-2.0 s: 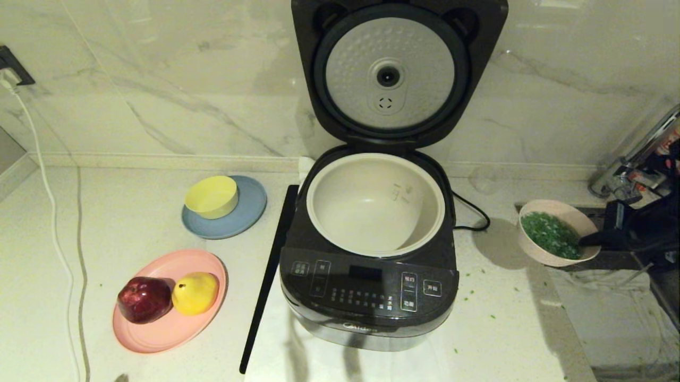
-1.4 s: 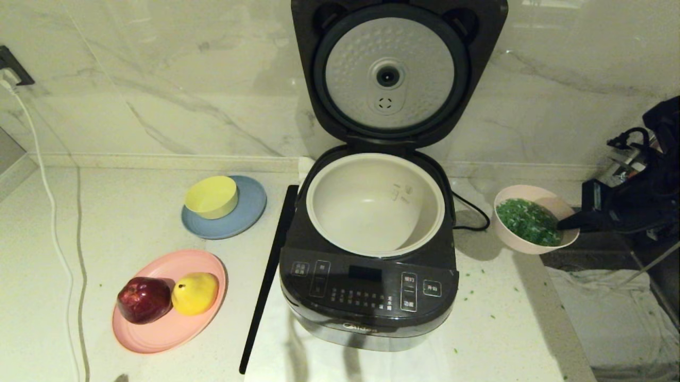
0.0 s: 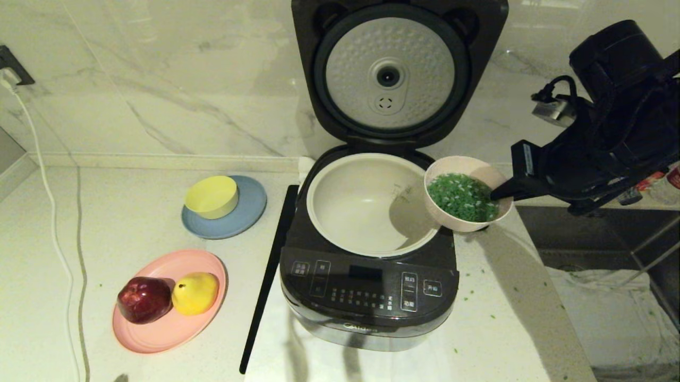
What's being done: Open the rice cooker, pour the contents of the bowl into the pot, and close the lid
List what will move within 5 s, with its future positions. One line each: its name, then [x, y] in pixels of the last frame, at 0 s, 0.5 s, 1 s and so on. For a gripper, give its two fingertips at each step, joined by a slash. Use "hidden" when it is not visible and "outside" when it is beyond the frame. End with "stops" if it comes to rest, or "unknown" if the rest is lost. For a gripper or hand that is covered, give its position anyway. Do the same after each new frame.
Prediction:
pink bowl: [467, 194] [444, 197] [420, 201] [401, 201] [382, 207] [377, 205] [386, 192] [381, 185] [384, 163] [381, 150] [376, 158]
chopped green vegetables: [463, 197] [440, 201] [416, 205] [398, 207] [380, 213] [375, 212] [383, 202] [373, 205] [376, 201] [375, 204] [372, 206]
robot's right gripper: [492, 196]/[493, 197] [461, 195]/[463, 195] [444, 201]/[446, 202] [428, 203]/[430, 203] [404, 207]/[406, 208] [402, 206]/[404, 206] [413, 187]/[414, 187] [405, 186]/[406, 186] [414, 155]/[416, 155] [411, 144]/[413, 144] [406, 152]/[408, 151]

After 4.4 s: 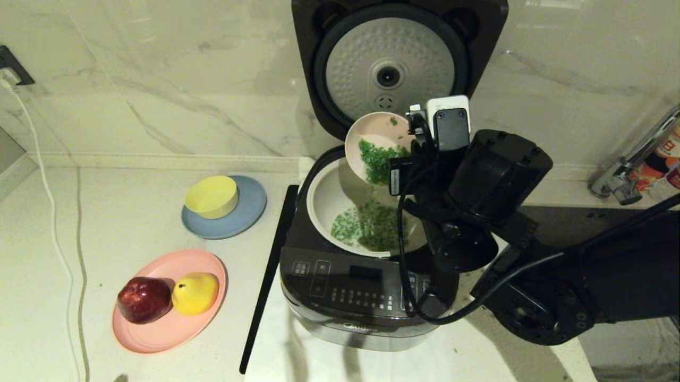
pink bowl: [381, 149] [377, 157] [372, 160] [373, 162] [375, 163] [393, 163] [406, 164] [423, 167] [498, 202] [566, 229] [612, 239]
chopped green vegetables: [375, 204] [373, 206] [371, 208] [370, 211] [370, 214] [374, 216] [376, 218] [378, 220] [373, 226] stops
robot's right gripper: [413, 143]/[414, 143] [407, 151]/[409, 150] [401, 149]/[403, 149] [399, 150]/[401, 149] [402, 154]/[404, 154] [419, 158]/[421, 158] [421, 158]/[423, 159] [449, 169]/[450, 170] [517, 198]/[519, 199] [595, 243]/[597, 244] [630, 256]/[631, 257]

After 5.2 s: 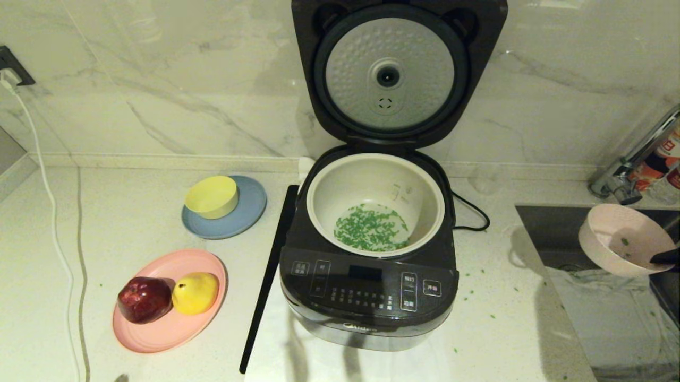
pink bowl: [627, 241] hidden hidden hidden hidden hidden [679, 263] [678, 258] [674, 258] [658, 255] [615, 253]
robot's right gripper: [648, 260]/[649, 261] outside outside outside outside outside outside outside outside [674, 275]/[675, 277] [633, 268]/[634, 270]

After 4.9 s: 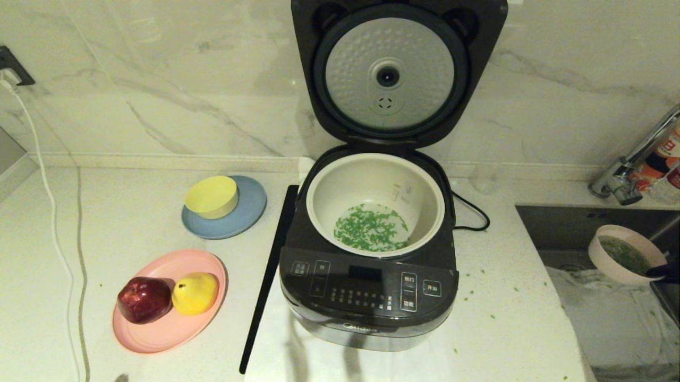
pink bowl: [627, 256] [582, 246] [546, 219] [498, 195] [455, 188] [428, 188] [401, 188] [380, 188] [383, 186] [381, 183] [377, 173]
robot's right gripper: [644, 272]/[645, 274] [603, 261]/[604, 262] [567, 229]/[569, 230] [521, 202]/[523, 203] [481, 193]/[482, 193] [442, 193]/[444, 193] [419, 194]/[421, 195] [405, 194]/[406, 194] [412, 188]/[413, 188] [408, 178]/[410, 178] [402, 173]/[403, 172]

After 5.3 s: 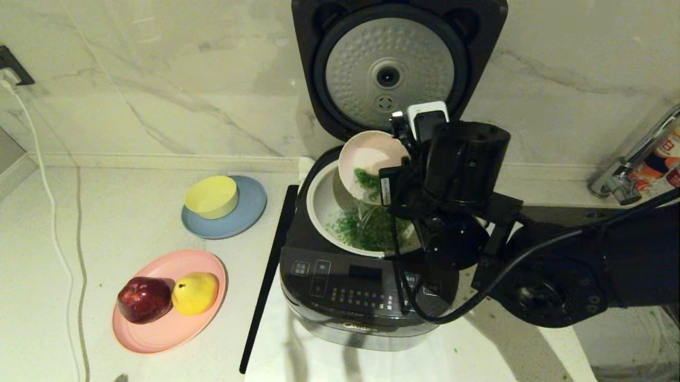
pink bowl: [375, 168] [372, 166] [368, 164] [366, 162] [367, 152] [373, 143] [384, 142] [402, 171] [479, 193] [564, 207] [629, 225]
robot's right gripper: [403, 159]/[405, 159] [406, 144]/[408, 144] [398, 156]/[400, 155] [396, 150]/[397, 150] [397, 143]/[399, 143] [404, 133]/[406, 133] [408, 123]/[410, 123] [428, 167]/[430, 167] [504, 192]/[506, 192] [592, 214]/[594, 215] [650, 236]/[652, 238]

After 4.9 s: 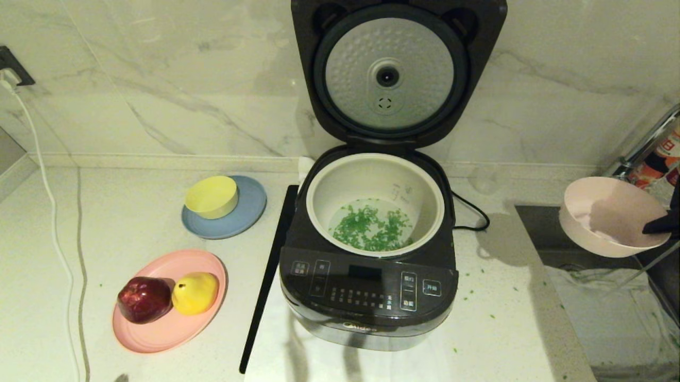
pink bowl: [615, 218] [656, 240] hidden hidden hidden [679, 251] [677, 255] [671, 265] [661, 271] [652, 260] [625, 236]
robot's right gripper: [638, 229]/[640, 230] outside outside outside outside outside outside outside [678, 289]/[679, 290] [674, 277]/[675, 279] [648, 248]/[650, 250]

